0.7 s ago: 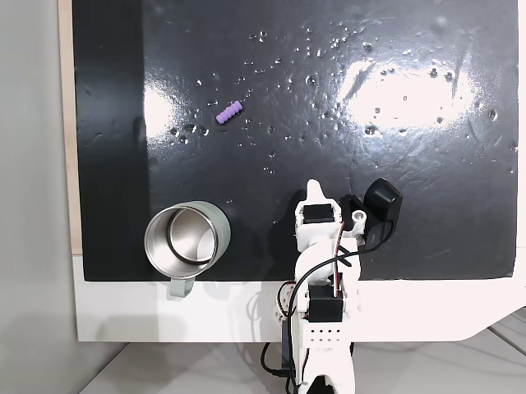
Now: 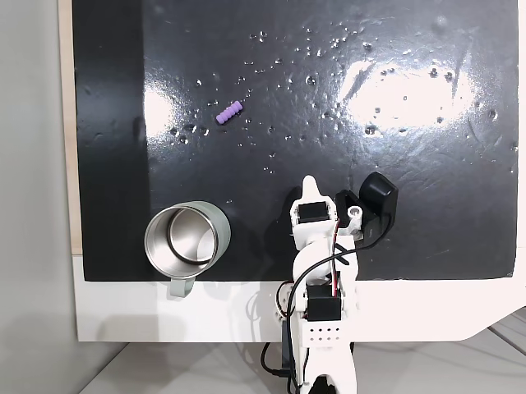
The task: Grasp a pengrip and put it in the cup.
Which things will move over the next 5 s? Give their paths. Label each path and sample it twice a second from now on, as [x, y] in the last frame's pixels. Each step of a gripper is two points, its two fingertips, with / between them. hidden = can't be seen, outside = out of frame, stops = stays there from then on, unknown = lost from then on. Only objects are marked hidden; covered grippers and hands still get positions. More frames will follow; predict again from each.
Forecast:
purple ribbed pen grip: [229, 112] [229, 112] [229, 112] [229, 112] hidden hidden hidden hidden hidden [172, 178] [177, 208]
gripper: [315, 180]/[315, 180] [301, 161]/[301, 161] [285, 127]/[285, 127] [264, 111]/[264, 111] [238, 112]/[238, 112] [234, 115]/[231, 96] [229, 119]/[225, 100] [228, 123]/[228, 122] [185, 134]/[184, 133] [166, 199]/[165, 198] [181, 230]/[180, 230]

